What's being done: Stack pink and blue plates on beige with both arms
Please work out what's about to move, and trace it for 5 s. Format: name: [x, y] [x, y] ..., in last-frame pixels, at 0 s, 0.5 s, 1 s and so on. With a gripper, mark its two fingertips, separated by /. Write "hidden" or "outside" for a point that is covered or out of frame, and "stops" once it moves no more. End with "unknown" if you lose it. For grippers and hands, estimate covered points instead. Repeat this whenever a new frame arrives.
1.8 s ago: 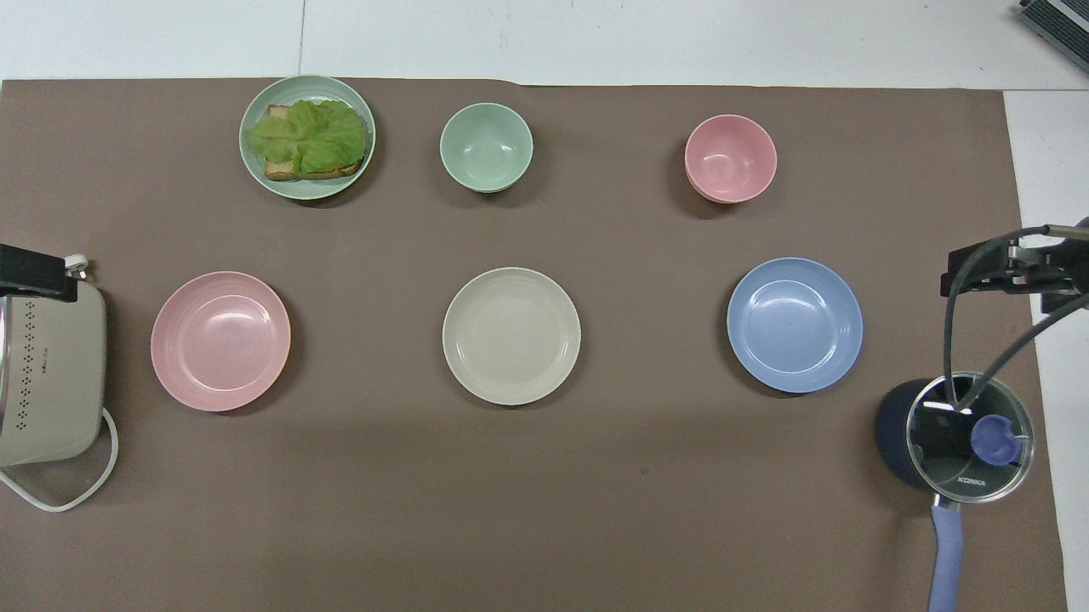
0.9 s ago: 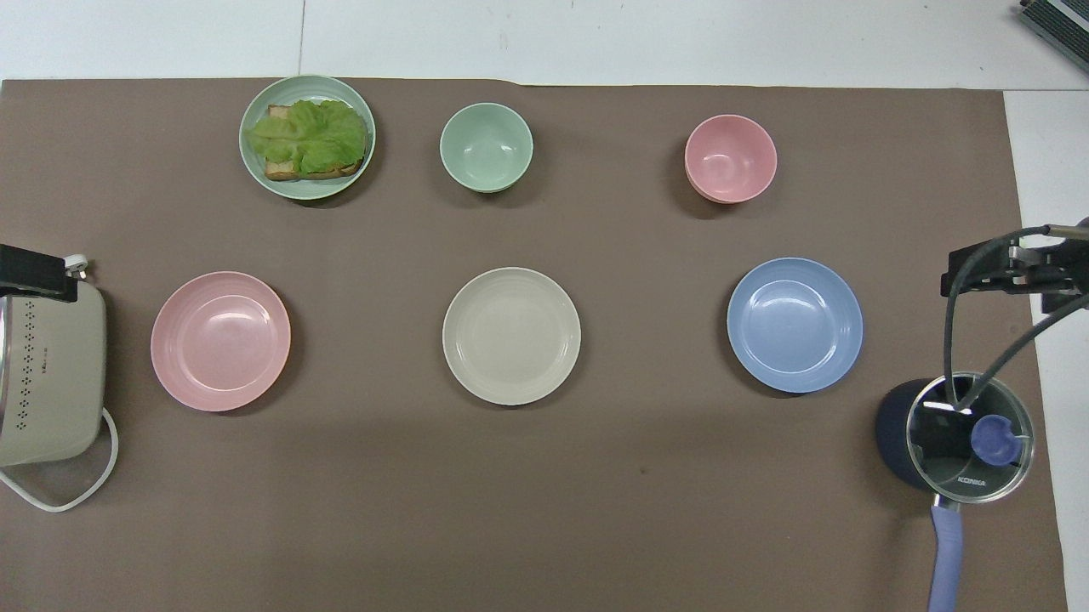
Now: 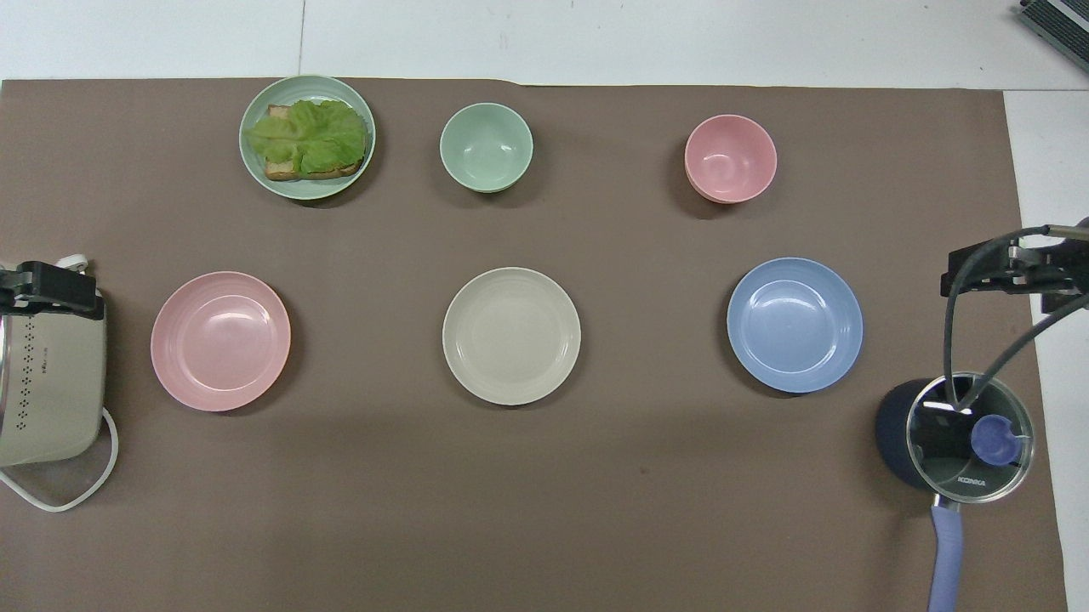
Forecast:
pink plate: [221, 340] [221, 340] [221, 340] [221, 340] [221, 340] [226, 339] [231, 337] [239, 336] [285, 336] [377, 327] [469, 316]
robot's left gripper: [89, 306]/outside [152, 324]/[74, 337] [177, 325]/[110, 337] [186, 328]/[122, 340] [198, 342]/[140, 354] [178, 346]/[164, 349] [166, 344]/[158, 346] [161, 342]/[157, 343] [189, 341]/[185, 342] [301, 331]/[297, 332] [407, 326]/[403, 327]

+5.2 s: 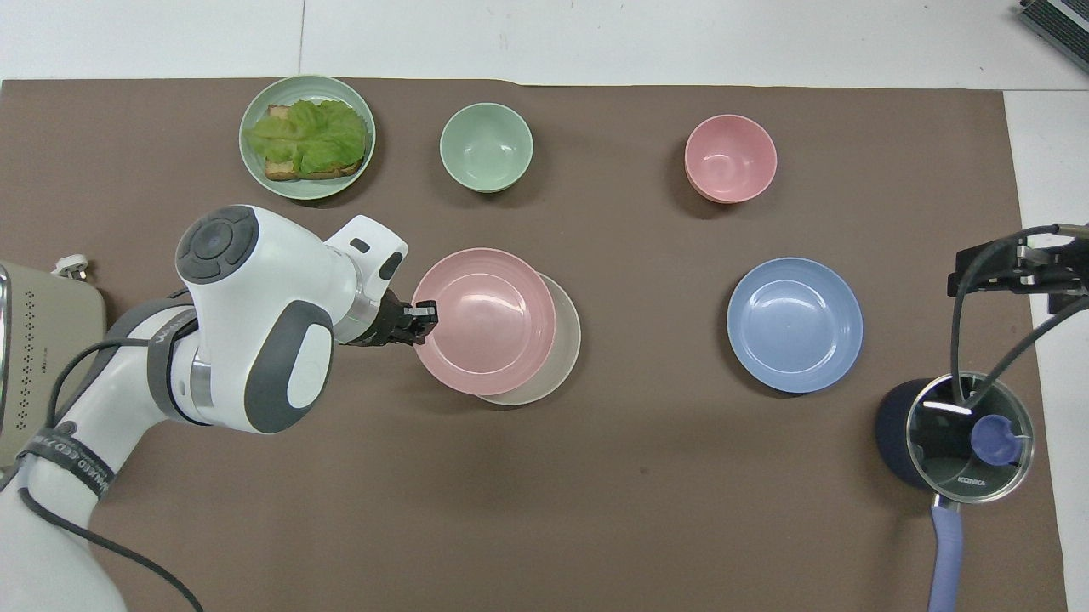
pink plate: [485, 321] [503, 331] [505, 325] [510, 333] stops
robot's left gripper: [418, 331]/[414, 332] [439, 341]/[434, 342] [440, 335]/[436, 336] [460, 326]/[410, 339] [361, 304]/[297, 316] [176, 278]/[102, 285] [107, 258]/[19, 262] [77, 272]/outside stops
robot's right gripper: [1052, 302]/[956, 286] [1052, 302]/[956, 286] [1051, 302]/[956, 286] [1051, 302]/[955, 286] [1048, 302]/[953, 286] [1048, 302]/[953, 286] [1048, 291]/[953, 275] [1012, 267]/[924, 255] [939, 291]/[867, 282] [914, 309]/[850, 302] [897, 325]/[838, 319]

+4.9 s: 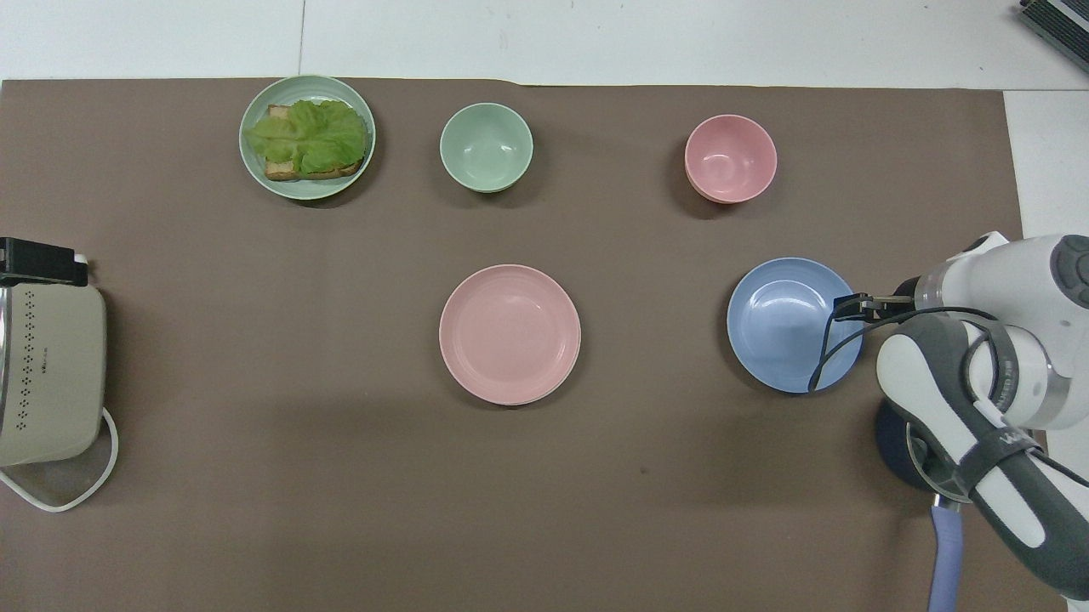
blue plate: [795, 325] [793, 325] [789, 316] [733, 314] [637, 323] [561, 334] [528, 340] [519, 337] [513, 335] stops
robot's right gripper: [899, 320]/[839, 314] [885, 331]/[842, 327] [852, 323]/[849, 322] [816, 317]/[813, 317] [725, 330]/[722, 329] [624, 337]/[622, 337] [595, 348]/[592, 348] [589, 343]/[587, 343] [583, 342]/[581, 342] [581, 344]/[579, 343] [570, 337]/[563, 336]

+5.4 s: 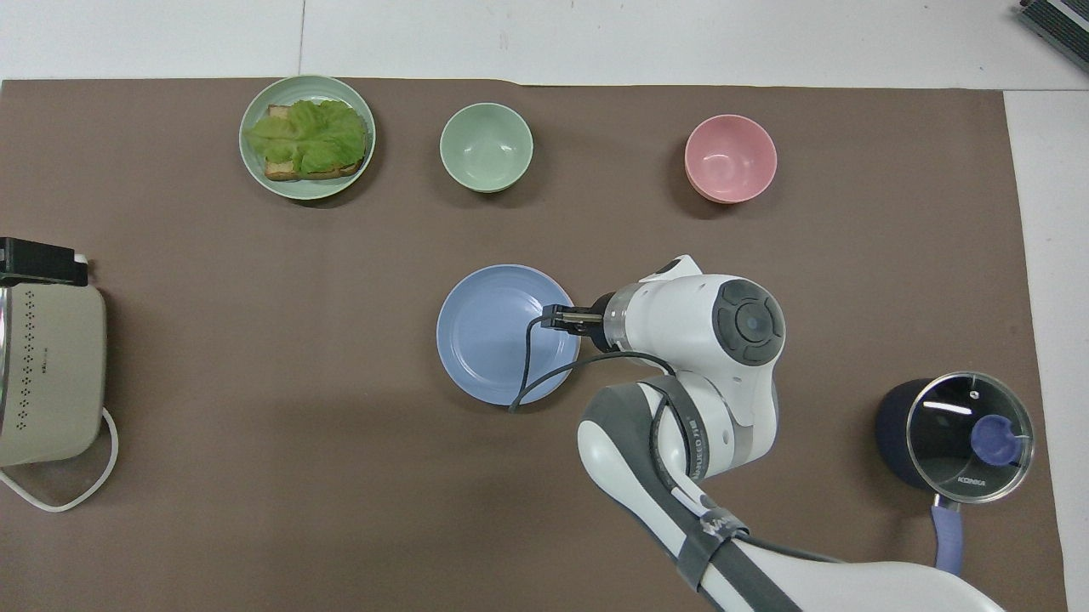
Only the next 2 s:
robot's right gripper: [597, 328]/[555, 321] [746, 311]/[680, 299] [938, 321]/[853, 301] [1028, 304]/[932, 286] [1022, 300]/[927, 283]

